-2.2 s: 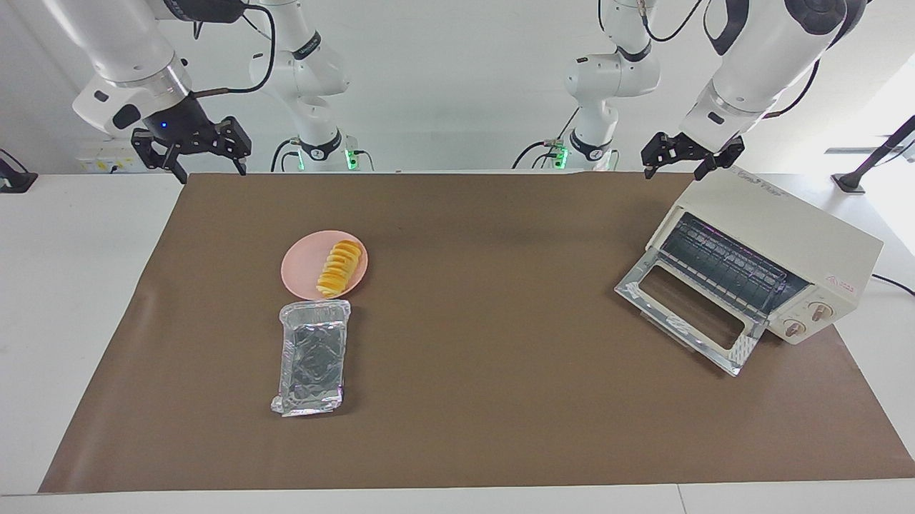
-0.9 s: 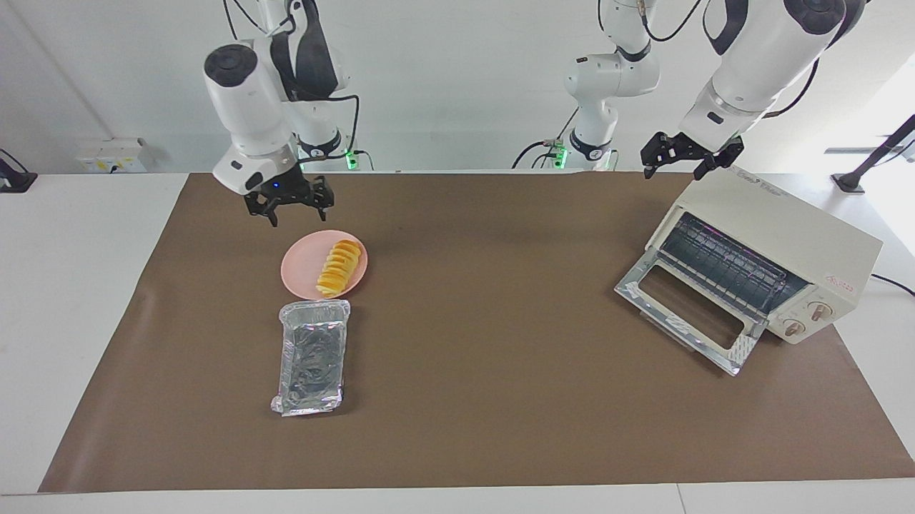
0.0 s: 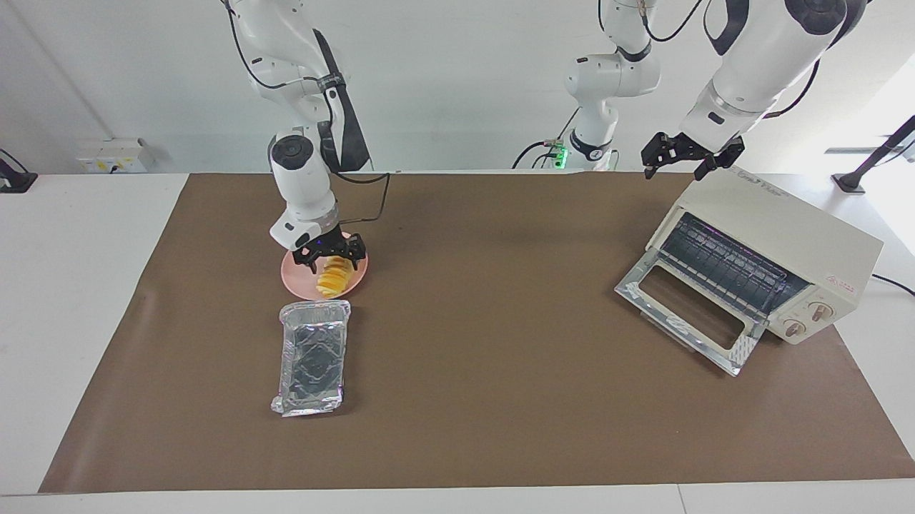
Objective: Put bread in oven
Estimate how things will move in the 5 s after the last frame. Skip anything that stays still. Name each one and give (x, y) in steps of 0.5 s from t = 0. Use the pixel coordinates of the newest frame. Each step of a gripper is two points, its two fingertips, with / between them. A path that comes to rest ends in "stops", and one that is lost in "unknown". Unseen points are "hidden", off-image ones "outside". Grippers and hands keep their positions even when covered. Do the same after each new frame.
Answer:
yellow ridged bread: (339, 267) (339, 267) (338, 267) (328, 271) (305, 293) (310, 339) (321, 363) stops
robot's right gripper: (316, 272)/(354, 268) (317, 275)/(354, 272) (330, 278)/(343, 277) (327, 273)/(332, 272) (290, 295)/(296, 295) (302, 352)/(309, 352) (313, 375)/(319, 374) (302, 372)/(327, 367) (271, 367)/(317, 360) (260, 379)/(300, 372) (281, 378)/(286, 377)

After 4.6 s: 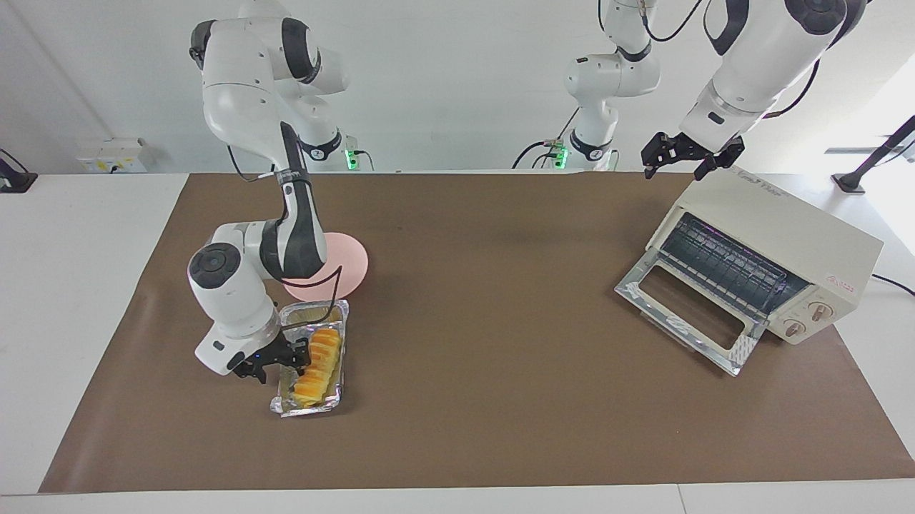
yellow ridged bread: (317, 366) (316, 366) (322, 349) (355, 327) (455, 297) (495, 289) (505, 290) stops
aluminium foil tray: (312, 357) (310, 357) (316, 340) (349, 318) (452, 285) (494, 278) (504, 280) stops
robot's left gripper: (650, 176)/(696, 176) (650, 176)/(696, 176) (650, 176)/(696, 176) (650, 176)/(696, 176) (650, 176)/(696, 176) (650, 176)/(696, 176) (650, 176)/(696, 176) (650, 176)/(696, 176) (649, 180)/(696, 180) (557, 220)/(602, 220) (460, 267)/(500, 266)
robot's right gripper: (264, 380)/(298, 373) (283, 378)/(284, 377) (281, 367)/(282, 367) (310, 340)/(311, 340) (426, 304)/(426, 304) (473, 298)/(473, 298) (479, 299)/(480, 298) (467, 291)/(490, 288) (419, 288)/(461, 288) (327, 294)/(374, 289) (245, 265)/(295, 258)

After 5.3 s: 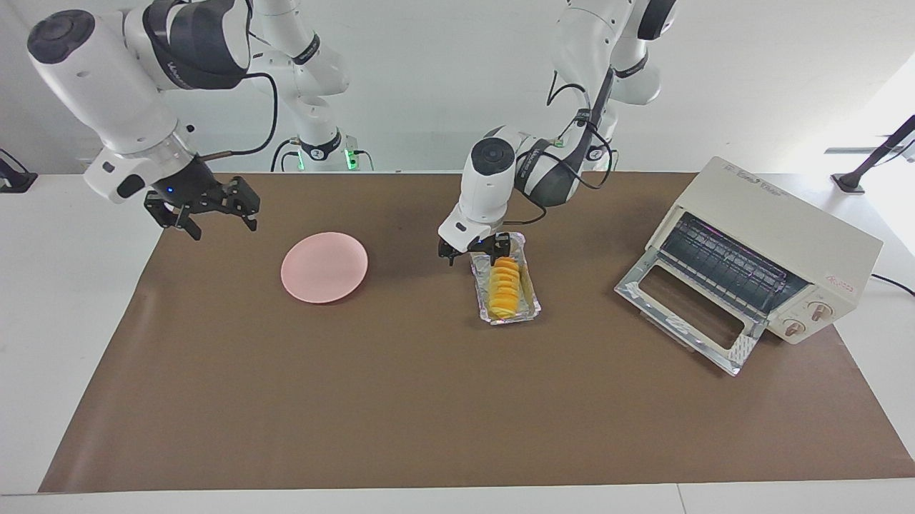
yellow ridged bread: (505, 287) (505, 287) (511, 291) (591, 301) (696, 309) (720, 295) (731, 287) (738, 283) (734, 273) (730, 270) (728, 268)
aluminium foil tray: (502, 277) (502, 277) (510, 281) (589, 295) (694, 303) (719, 288) (730, 281) (736, 277) (733, 269) (729, 265) (727, 264)
robot's left gripper: (452, 267)/(489, 267) (460, 278)/(480, 278) (474, 279)/(474, 279) (559, 301)/(559, 301) (660, 313)/(661, 312) (689, 302)/(689, 302) (701, 294)/(701, 294) (704, 283)/(704, 283) (702, 276)/(702, 275) stops
robot's right gripper: (200, 235)/(252, 227) (173, 188)/(226, 182) stops

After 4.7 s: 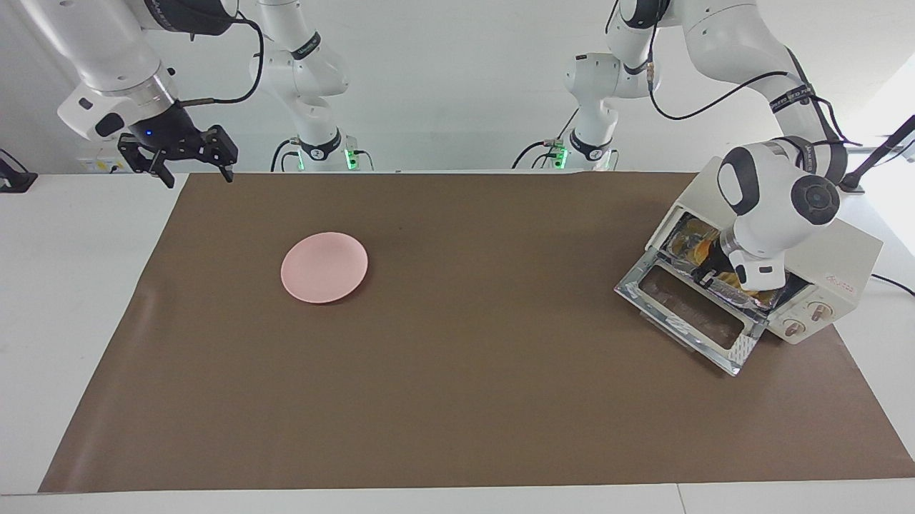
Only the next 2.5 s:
robot's left gripper: (698, 277)/(699, 276) (695, 282)/(702, 273) (694, 294)/(721, 268) (701, 260)/(739, 241) (706, 209)/(747, 195) (688, 198)/(730, 188)

